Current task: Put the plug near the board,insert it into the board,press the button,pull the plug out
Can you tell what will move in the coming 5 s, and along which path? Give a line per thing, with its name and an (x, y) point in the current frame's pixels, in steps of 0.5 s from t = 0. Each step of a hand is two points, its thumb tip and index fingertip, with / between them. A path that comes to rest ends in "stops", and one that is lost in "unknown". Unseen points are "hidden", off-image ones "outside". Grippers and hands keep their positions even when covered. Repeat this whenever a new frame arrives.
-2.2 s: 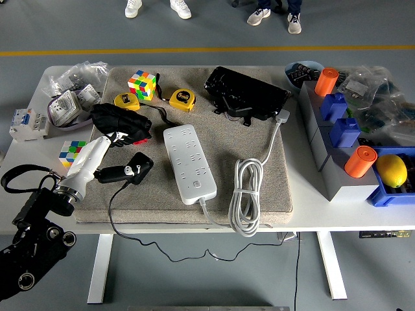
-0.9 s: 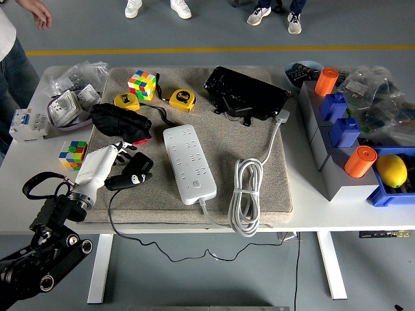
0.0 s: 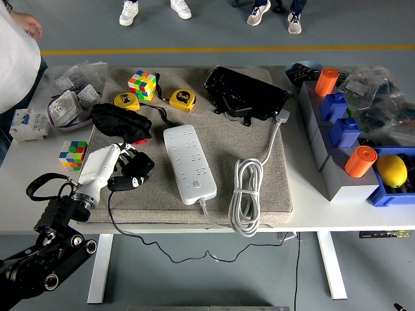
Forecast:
black power adapter plug: (138, 167) (141, 164) (154, 156) (173, 155) (172, 155) (169, 157) (168, 159) (167, 159) stops
left robot hand: (149, 178)/(138, 153) (151, 173)/(141, 150) (162, 167)/(154, 143) (180, 167)/(176, 140) (179, 167)/(176, 141) (175, 169)/(173, 143) (174, 171)/(172, 145) (172, 171)/(170, 145) (171, 171)/(170, 145) stops
right robot hand: (390, 310)/(394, 304) (389, 310)/(394, 303) (390, 310)/(395, 301) (389, 310)/(394, 300) (388, 310)/(393, 299) (387, 310)/(392, 299) (386, 310)/(391, 298) (386, 310)/(390, 297) stops
human hand: (31, 36)/(40, 38) (53, 50)/(61, 51) (130, 97)/(141, 97) (157, 127)/(176, 132) (159, 126)/(174, 132) (158, 123)/(173, 133) (156, 121)/(173, 133) (155, 119)/(173, 133) stops

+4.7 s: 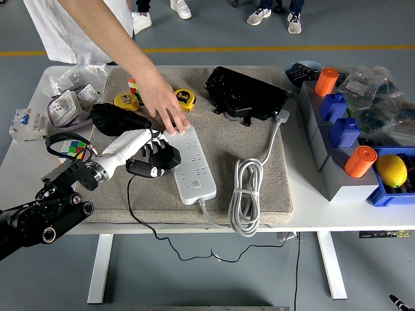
left robot hand: (170, 171)/(169, 145) (169, 172)/(168, 145) (173, 170)/(170, 144) (179, 165)/(173, 140) (180, 162)/(174, 136) (175, 169)/(172, 145) (172, 172)/(167, 148) (174, 175)/(164, 149) (179, 177)/(168, 148) (187, 176)/(178, 147) (190, 173)/(183, 147)
human hand: (154, 117)/(173, 134) (154, 117)/(173, 134) (154, 116)/(173, 134) (154, 116)/(173, 134) (154, 117)/(173, 134) (154, 118)/(173, 134) (159, 127)/(174, 135) (158, 122)/(174, 135) (157, 120)/(174, 135) stops

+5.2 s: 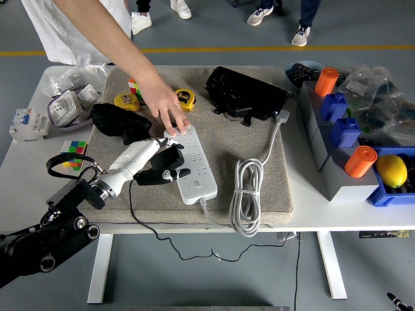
left robot hand: (191, 171)/(184, 147) (192, 169)/(185, 146) (182, 165)/(177, 141) (182, 178)/(176, 152) (186, 181)/(180, 153) (190, 177)/(184, 149) (198, 171)/(192, 144) (204, 180)/(201, 150) (193, 203)/(201, 170) (184, 213)/(198, 180) (184, 213)/(198, 182)

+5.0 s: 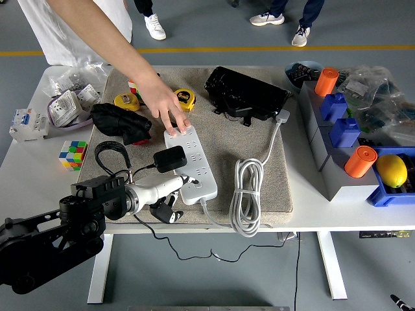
left robot hand: (184, 213)/(198, 182) (184, 216)/(199, 183) (184, 218)/(200, 186) (193, 202)/(207, 171) (215, 175)/(217, 147) (210, 152)/(205, 132) (201, 143)/(194, 115) (197, 139)/(189, 110) (201, 142)/(194, 112) (204, 170)/(204, 137) (194, 211)/(209, 176)

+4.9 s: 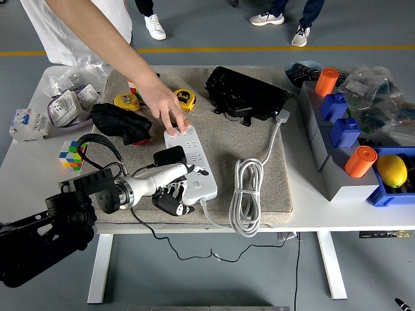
left robot hand: (195, 209)/(209, 174) (191, 217)/(207, 183) (186, 216)/(200, 183) (185, 218)/(200, 183) (185, 220)/(200, 184) (185, 221)/(201, 185) (190, 211)/(204, 176) (207, 180)/(215, 152) (204, 167)/(198, 134) (190, 171)/(184, 136) (184, 168)/(175, 137)

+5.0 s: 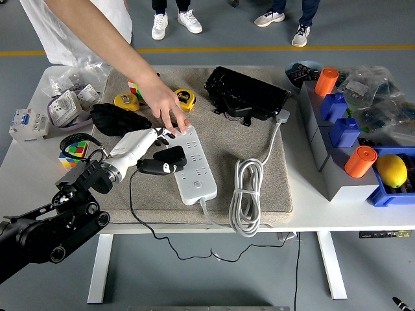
black power adapter plug: (170, 159) (170, 159) (170, 158) (171, 156) (172, 149) (153, 146) (143, 153) (139, 158) (137, 160) stops
left robot hand: (184, 168)/(175, 137) (182, 166)/(174, 145) (182, 168)/(172, 146) (184, 167)/(175, 144) (185, 159)/(176, 137) (166, 155)/(156, 133) (156, 162)/(145, 139) (152, 167)/(141, 144) (150, 166)/(138, 142) (145, 158)/(132, 128) (126, 135)/(112, 107)
human hand: (158, 118)/(174, 135) (158, 118)/(174, 135) (165, 134)/(178, 142) (166, 132)/(179, 142) (166, 132)/(179, 141) (158, 93)/(168, 99) (31, 16)/(43, 14) outside outside outside outside

